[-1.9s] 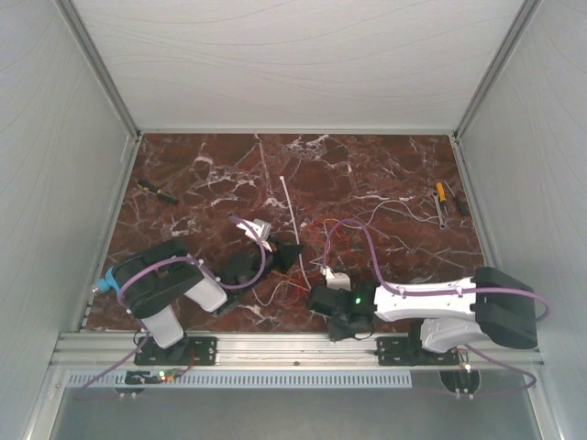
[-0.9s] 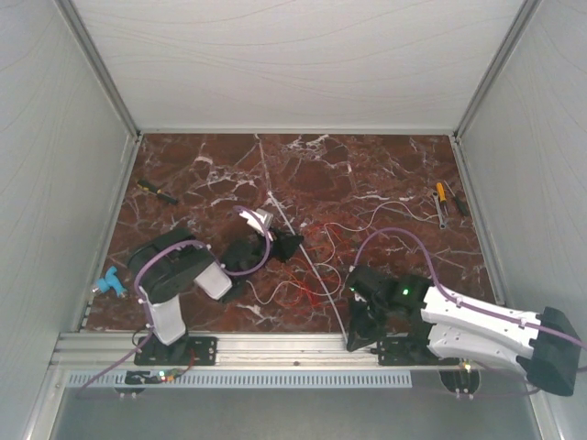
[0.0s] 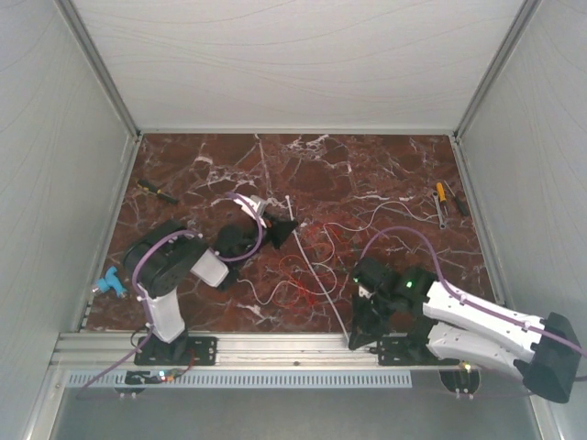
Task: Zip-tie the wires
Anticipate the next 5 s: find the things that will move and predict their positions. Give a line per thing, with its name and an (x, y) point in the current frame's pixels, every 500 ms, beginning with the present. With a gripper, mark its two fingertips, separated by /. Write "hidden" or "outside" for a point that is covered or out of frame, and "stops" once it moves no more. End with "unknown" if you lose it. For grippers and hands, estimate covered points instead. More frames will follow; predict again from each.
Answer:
white zip tie: (314, 272) (307, 267) (316, 276) (320, 281) (326, 301) (331, 318) (332, 319) (333, 319) (335, 318) (331, 313) (325, 306)
bundle of red and white wires: (323, 259) (324, 261) (324, 262) (324, 264) (326, 268) stops
robot's left gripper: (298, 221)/(298, 221) (311, 235)/(311, 235) (316, 247)/(316, 247) (317, 252)/(317, 252) (321, 257)/(321, 257) (322, 259)/(322, 259) (321, 258)/(321, 258) (320, 254)/(320, 254) (320, 257)/(320, 257) (327, 247)/(327, 247) (326, 247)/(326, 247)
robot's right gripper: (350, 347)/(350, 347) (332, 300)/(332, 300) (331, 270)/(331, 270) (328, 258)/(328, 258) (328, 256)/(328, 256) (327, 254)/(327, 254) (338, 304)/(348, 305) (341, 348)/(356, 347) (334, 324)/(355, 315) (360, 332)/(366, 330) (333, 338)/(338, 335)

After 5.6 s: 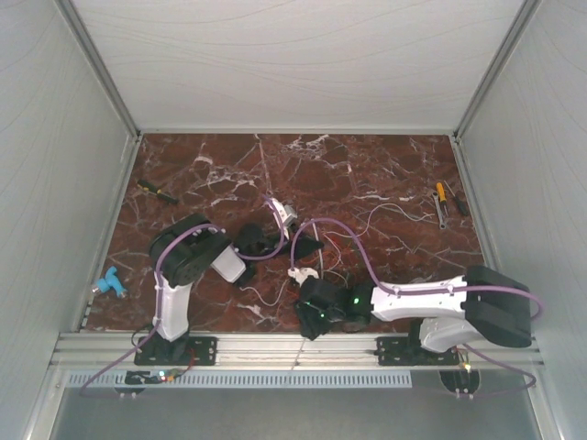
white zip tie: (318, 299) (328, 309) (332, 306) (334, 300) (334, 295) (333, 296) (330, 291) (330, 283) (331, 275) (333, 267) (334, 267)
robot's left gripper: (325, 244)/(325, 244) (326, 248)/(326, 248) (325, 245)/(325, 245) (324, 240)/(324, 240) (321, 237)/(321, 237) (321, 236)/(321, 236) (320, 237)/(320, 237) (321, 244)/(321, 244) (328, 254)/(328, 254) (330, 262)/(330, 262) (331, 265)/(331, 265)
robot's right gripper: (303, 333)/(311, 327) (299, 322)/(310, 304) (323, 334)/(337, 328) (337, 349)/(351, 347) (339, 338)/(348, 337) (343, 342)/(343, 342) (339, 334)/(339, 334) (335, 308)/(335, 308) (333, 281)/(333, 281) (335, 267)/(335, 267) (334, 267)/(334, 267)

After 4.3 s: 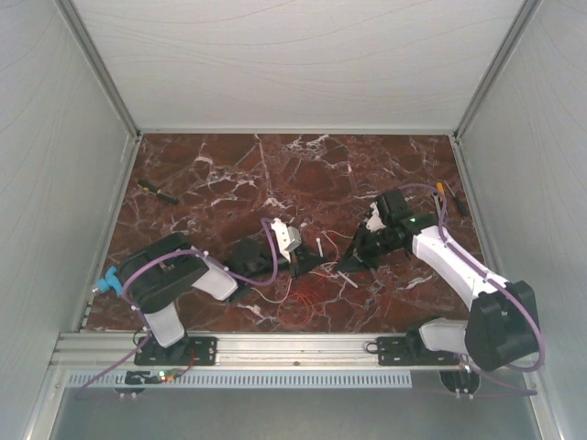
robot's right gripper: (335, 269)/(335, 269) (334, 267)/(334, 267) (333, 266)/(333, 266) (333, 266)/(333, 266) (334, 265)/(334, 265) (333, 263)/(333, 263) (332, 263)/(332, 263) (330, 260)/(334, 264) (337, 238)/(342, 245) (335, 244)/(341, 238) (322, 245)/(327, 234)

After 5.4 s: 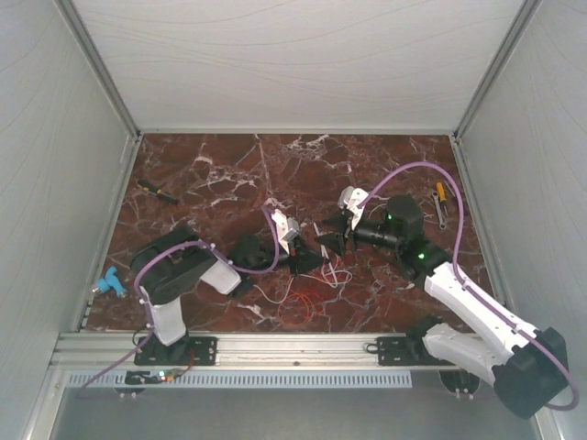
white zip tie: (327, 256) (328, 259) (330, 261) (330, 262) (327, 262) (326, 260) (327, 259) (326, 261) (325, 263) (323, 265) (322, 268)
robot's left gripper: (331, 260)/(331, 260) (332, 259)/(332, 259) (332, 259)/(332, 259) (332, 259)/(332, 259) (331, 256)/(331, 256) (330, 255)/(330, 255) (330, 256)/(330, 257) (329, 254)/(329, 254) (328, 247)/(328, 247) stops
robot's right gripper: (315, 237)/(320, 224) (309, 244)/(311, 234) (313, 257)/(314, 250) (317, 248)/(317, 248) (330, 245)/(330, 245) (329, 244)/(329, 244) (324, 243)/(324, 243) (328, 253)/(328, 253) (321, 264)/(321, 264) (317, 270)/(317, 270) (314, 270)/(314, 270)

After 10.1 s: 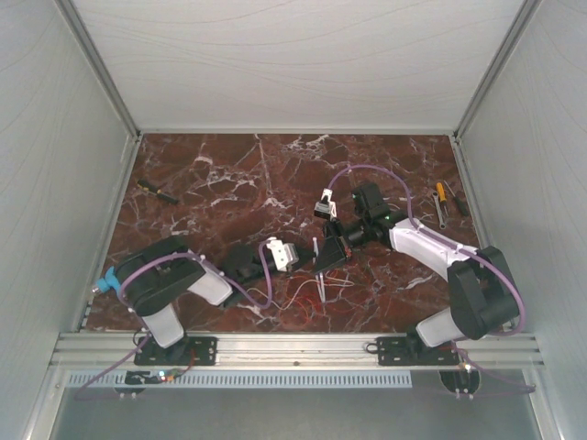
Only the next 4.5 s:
white zip tie: (319, 271) (319, 271) (319, 270) (319, 267) (320, 270) (319, 264) (318, 260) (319, 257) (319, 274) (323, 266)
robot's left gripper: (321, 252)/(321, 252) (319, 253)/(319, 253) (320, 253)/(320, 253) (317, 254)/(317, 254) (315, 249)/(315, 249) (313, 242)/(313, 242) (313, 242)/(313, 242) (317, 244)/(317, 244) (312, 238)/(312, 238) (319, 246)/(319, 246)
robot's right gripper: (313, 272)/(313, 272) (313, 272)/(313, 272) (314, 271)/(314, 271) (317, 264)/(317, 264) (319, 273)/(319, 273) (316, 266)/(316, 266) (316, 257)/(316, 257) (316, 250)/(316, 250) (317, 284)/(317, 284) (322, 252)/(322, 252)

